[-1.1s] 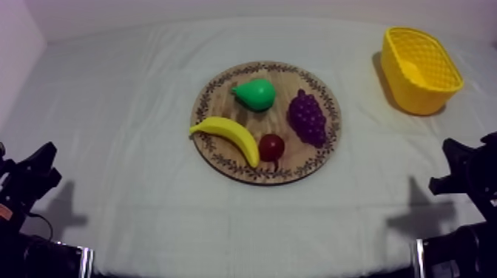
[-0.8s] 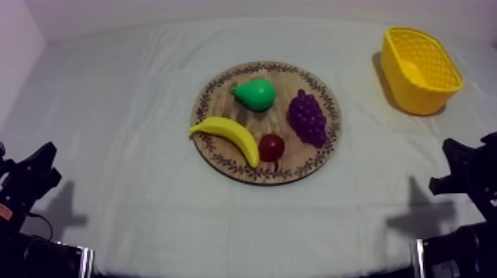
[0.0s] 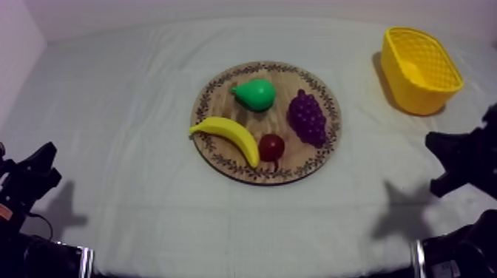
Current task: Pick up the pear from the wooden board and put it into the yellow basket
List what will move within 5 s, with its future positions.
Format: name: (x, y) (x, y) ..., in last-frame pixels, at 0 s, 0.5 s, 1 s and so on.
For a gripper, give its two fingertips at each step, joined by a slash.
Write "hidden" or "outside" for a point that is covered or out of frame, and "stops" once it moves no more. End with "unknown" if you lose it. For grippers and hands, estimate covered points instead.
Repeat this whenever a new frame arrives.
green pear: (256, 95) (256, 95) (256, 95) (256, 95) (256, 95) (256, 95) (256, 95) (256, 97) (267, 55) (317, 9) (381, 10)
robot's right gripper: (431, 132)/(432, 132) (397, 70)/(397, 69) (324, 21)/(326, 17) (280, 35)/(287, 11) (269, 63)/(284, 16) (254, 100)/(266, 58) (248, 113)/(260, 75) (250, 113)/(257, 85) (253, 76)/(262, 46) (305, 5)/outside (393, 0)/outside

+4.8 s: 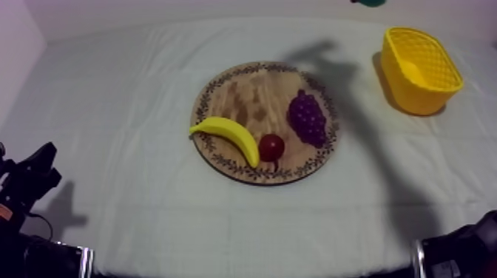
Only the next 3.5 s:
green pear: (370, 0) (399, 25) (421, 47) (411, 55) (406, 63) (418, 72) (422, 75) (422, 75)
robot's right gripper: outside (417, 17)/(441, 14) (408, 52)/(433, 48) (413, 49)/(446, 43) (440, 11)/(465, 13) (475, 24)/(483, 26) (469, 103)/(470, 103) (447, 146)/(447, 146)

